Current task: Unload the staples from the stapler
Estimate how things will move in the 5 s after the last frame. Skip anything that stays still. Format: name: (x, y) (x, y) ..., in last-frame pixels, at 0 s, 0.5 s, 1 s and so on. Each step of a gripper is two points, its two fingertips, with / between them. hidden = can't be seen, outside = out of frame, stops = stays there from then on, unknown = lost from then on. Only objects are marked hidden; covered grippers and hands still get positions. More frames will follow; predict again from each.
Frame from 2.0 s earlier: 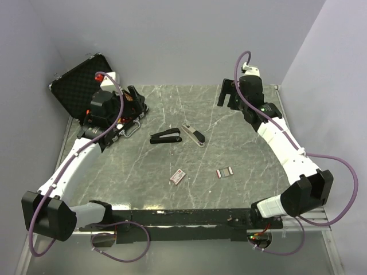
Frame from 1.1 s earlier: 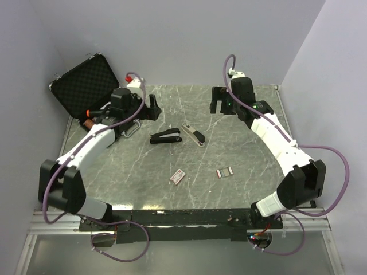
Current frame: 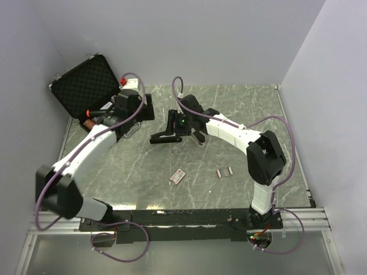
black stapler: (166, 136) (166, 136) (166, 136) (166, 136) (166, 135) (166, 134) (167, 135) (172, 140) (174, 147) (176, 148) (179, 144)
robot's left gripper: (132, 113)/(152, 112) (120, 121)/(141, 119) (125, 129)/(145, 129) (127, 130)/(147, 130) (127, 130)/(147, 130) (128, 130)/(147, 130) (128, 131)/(148, 130) (131, 132)/(150, 132) (138, 136)/(156, 135) (148, 142)/(165, 141) (159, 143)/(172, 143)
robot's right gripper: (165, 134)/(176, 135) (160, 135)/(170, 140) (162, 136)/(171, 142) (166, 134)/(174, 140) (172, 134)/(177, 138) (174, 131)/(175, 132) (174, 130)/(174, 130) (178, 134)/(178, 134) (179, 142)/(179, 142) (182, 139)/(182, 139) (185, 135)/(185, 135)

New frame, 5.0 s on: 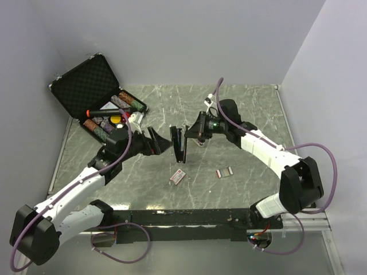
black stapler: (179, 144) (179, 145) (175, 148) (174, 149) (175, 150) (177, 154) (179, 161) (177, 172) (175, 175) stops
robot's left gripper: (159, 143)/(172, 143) (164, 140)/(174, 141) (166, 136)/(174, 138) (168, 137)/(171, 138) (169, 137)/(172, 138) (171, 143)/(173, 145) (176, 149)/(177, 152) (177, 160)/(178, 165) (176, 163)/(177, 167) stops
robot's right gripper: (185, 135)/(185, 135) (184, 136)/(184, 136) (179, 140)/(179, 140) (178, 140)/(178, 140) (178, 140)/(180, 140) (180, 140)/(185, 138) (184, 141)/(189, 136) (183, 154)/(183, 146) (180, 160)/(180, 152) (178, 168)/(178, 162) (180, 171)/(180, 168)

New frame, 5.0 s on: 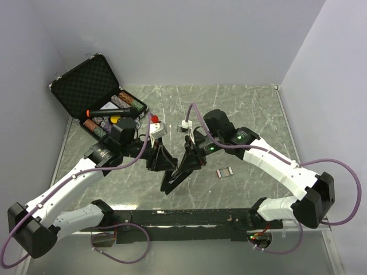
black stapler: (174, 177) (171, 175) (166, 171) (160, 165) (153, 161) (145, 158) (143, 155) (144, 150) (148, 148) (151, 148) (153, 149)
robot's left gripper: (175, 163)/(176, 167) (172, 158)/(173, 163) (169, 147)/(172, 152) (167, 140)/(170, 144) (158, 134)/(162, 136) (148, 126)/(153, 128) (140, 112)/(144, 112) (138, 112)/(143, 112) (138, 119)/(142, 120) (139, 123)/(144, 123) (144, 124)/(149, 124)
robot's right gripper: (179, 171)/(179, 167) (177, 168)/(178, 165) (175, 171)/(176, 166) (169, 172)/(171, 167) (160, 172)/(162, 168) (153, 170)/(155, 167) (146, 178)/(149, 175) (150, 173)/(155, 168) (157, 162)/(164, 156) (164, 151)/(168, 147) (167, 145)/(167, 145)

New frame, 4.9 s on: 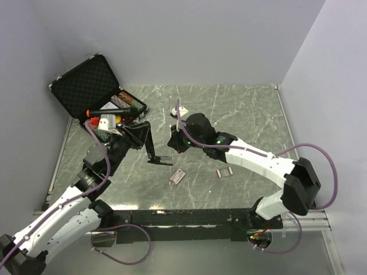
black stapler: (153, 149) (155, 148) (155, 151) (156, 154) (156, 155) (157, 153) (159, 141) (159, 131) (154, 136) (152, 141) (152, 144)
robot's left gripper: (144, 124)/(149, 124) (145, 122)/(150, 123) (149, 119)/(154, 119) (154, 113)/(160, 112) (157, 114)/(162, 114) (157, 112)/(163, 112) (150, 111)/(156, 111) (143, 113)/(149, 112) (137, 115)/(142, 114) (136, 121)/(142, 121) (137, 125)/(143, 126)
robot's right gripper: (168, 144)/(168, 144) (162, 151)/(162, 151) (162, 160)/(162, 160) (157, 165)/(157, 165) (155, 167)/(155, 167) (155, 168)/(155, 168) (167, 155)/(167, 155) (178, 152)/(178, 152) (171, 163)/(171, 163) (164, 155)/(164, 155) (167, 151)/(167, 151)

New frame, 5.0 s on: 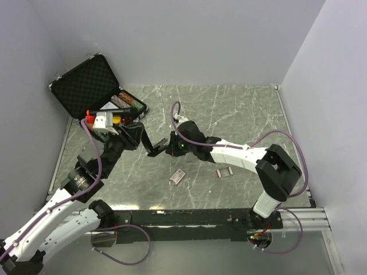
black stapler: (152, 144) (152, 148) (151, 148) (151, 143) (151, 140) (147, 150) (148, 160) (150, 169) stops
robot's left gripper: (137, 125)/(142, 125) (143, 129)/(148, 130) (140, 125)/(145, 125) (136, 119)/(141, 119) (134, 118)/(138, 118) (135, 122)/(139, 122) (136, 118)/(136, 118) (144, 132)/(151, 130) (145, 151)/(159, 148) (146, 162)/(160, 159) (146, 167)/(156, 165)
robot's right gripper: (166, 151)/(166, 151) (166, 145)/(166, 145) (174, 151)/(174, 151) (167, 159)/(167, 159) (162, 155)/(162, 155) (164, 137)/(164, 137) (167, 133)/(167, 133) (170, 138)/(170, 138) (171, 143)/(174, 142) (171, 148)/(176, 147) (172, 150)/(177, 150)

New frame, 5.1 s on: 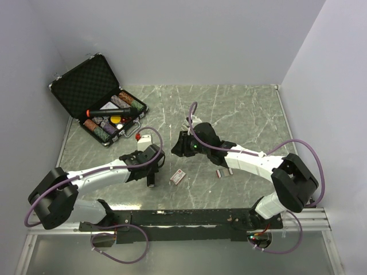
black stapler: (151, 169) (151, 167) (165, 163) (174, 163) (178, 166) (180, 170) (181, 173) (182, 176) (183, 179) (183, 178) (182, 169)
robot's left gripper: (147, 167)/(154, 166) (148, 165)/(155, 164) (161, 156)/(168, 157) (172, 157)/(176, 159) (176, 161)/(178, 165) (178, 164)/(179, 169) (179, 166)/(180, 171) (183, 173)/(182, 178) (183, 178)/(182, 184) (182, 177)/(182, 183) (176, 164)/(180, 171)
robot's right gripper: (172, 150)/(177, 150) (172, 151)/(177, 151) (178, 149)/(185, 144) (186, 161)/(191, 153) (187, 168)/(190, 156) (187, 167)/(188, 154) (186, 162)/(186, 158) (178, 163)/(178, 158) (169, 168)/(167, 163) (169, 168)/(168, 162) (172, 159)/(172, 152)

